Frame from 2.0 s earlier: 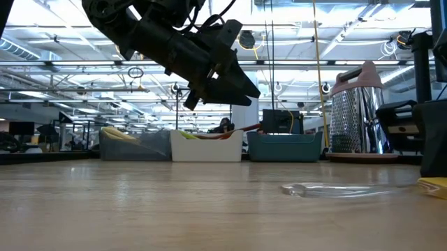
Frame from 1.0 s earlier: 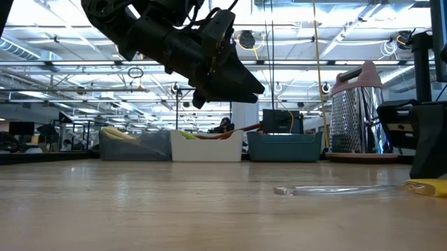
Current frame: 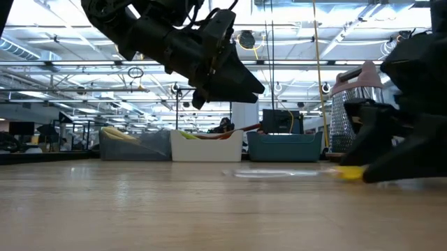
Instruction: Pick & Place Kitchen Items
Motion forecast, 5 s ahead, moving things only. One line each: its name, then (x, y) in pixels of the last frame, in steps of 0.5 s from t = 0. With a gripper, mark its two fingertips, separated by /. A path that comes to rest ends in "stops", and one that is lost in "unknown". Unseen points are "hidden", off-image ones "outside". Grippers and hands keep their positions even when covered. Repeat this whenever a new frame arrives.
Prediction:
yellow brush with clear handle: (303, 173) (275, 158) (266, 134) (279, 123) (284, 131) (282, 134) (282, 140) hidden hidden hidden hidden
robot's left gripper: (256, 97)/(261, 88) (257, 91)/(262, 81) (257, 87)/(262, 73) (252, 85)/(260, 71) (250, 84)/(258, 69) (250, 84)/(258, 69) (249, 84)/(257, 71) (249, 84)/(257, 71) (249, 86)/(258, 73) (249, 91)/(258, 81) (250, 92)/(258, 84)
robot's right gripper: (366, 175)/(347, 166) (325, 166)/(313, 155) (291, 142)/(290, 131) (298, 120)/(300, 111) (298, 136)/(297, 127) (291, 133)/(290, 125) (290, 136)/(291, 127) (292, 129)/(296, 121) (276, 122)/(279, 113) (274, 112)/(276, 104) (379, 101)/(349, 103)

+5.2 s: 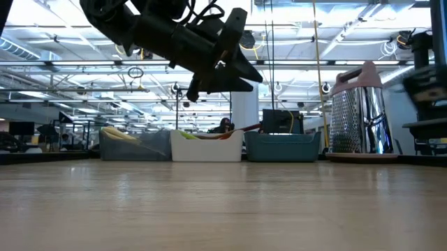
green brush with clear handle: hidden hidden hidden hidden hidden hidden hidden (432, 178) (432, 178) (434, 180) (444, 186)
robot's left gripper: (253, 85)/(261, 77) (259, 78)/(266, 68) (259, 78)/(266, 69) (257, 81)/(264, 73) (254, 87)/(262, 79) (251, 94)/(259, 87) (254, 92)/(261, 85) (253, 94)/(260, 87) stops
robot's right gripper: outside outside outside outside outside outside outside (409, 112)/(409, 112) outside outside outside

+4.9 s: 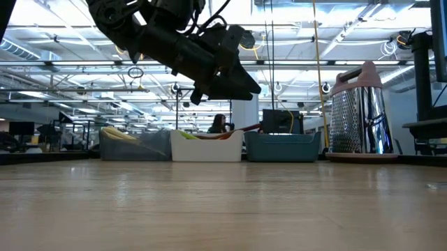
green brush with clear handle: (444, 186) hidden hidden (425, 162) (379, 148) (324, 134) (296, 121) (285, 120) (285, 131) (289, 137) hidden
robot's left gripper: (252, 95)/(259, 89) (252, 95)/(259, 89) (246, 107)/(253, 102) (246, 108)/(252, 103) (246, 108)/(252, 103) (247, 107)/(253, 102) (246, 107)/(253, 102) (247, 105)/(254, 101) stops
robot's right gripper: outside outside outside outside (416, 146)/(404, 141) (350, 137)/(346, 132) (311, 115)/(310, 109) (306, 122)/(305, 118) (302, 134)/(301, 129) (302, 135)/(300, 127) (300, 134)/(299, 122)

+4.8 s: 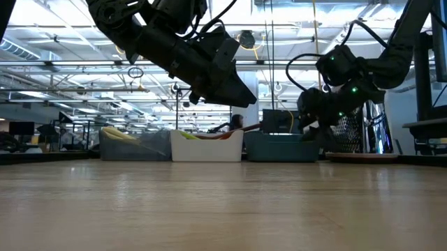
robot's left gripper: (249, 103)/(254, 99) (249, 103)/(255, 99) (248, 100)/(254, 96) (229, 66)/(232, 63) (206, 34)/(206, 34) (177, 20)/(177, 20) (156, 31)/(156, 31) (137, 37)/(137, 37) (125, 36)/(125, 36) (124, 49)/(124, 49) (116, 40)/(116, 40)
robot's right gripper: (302, 136)/(300, 125) (291, 124)/(292, 113) (277, 119)/(278, 110) (270, 100)/(270, 98) (269, 53)/(269, 53) (288, 23)/(288, 23) (307, 18)/(307, 18) (330, 5)/(330, 5) (349, 9)/(349, 9) (372, 7)/(372, 7) (375, 9)/(375, 9)

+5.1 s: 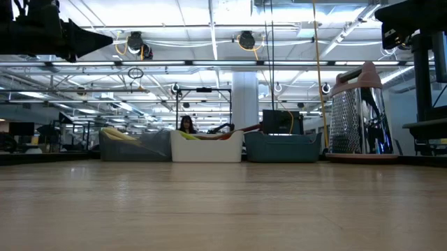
robot's left gripper: (114, 40)/(114, 39) (115, 59)/(115, 59) (113, 70)/(112, 70) (105, 79)/(105, 78) (102, 81)/(101, 81) stops
robot's right gripper: (375, 10)/(375, 10) (375, 11)/(375, 11) (366, 37)/(366, 37) (361, 52)/(361, 52) (361, 55)/(361, 55) stops

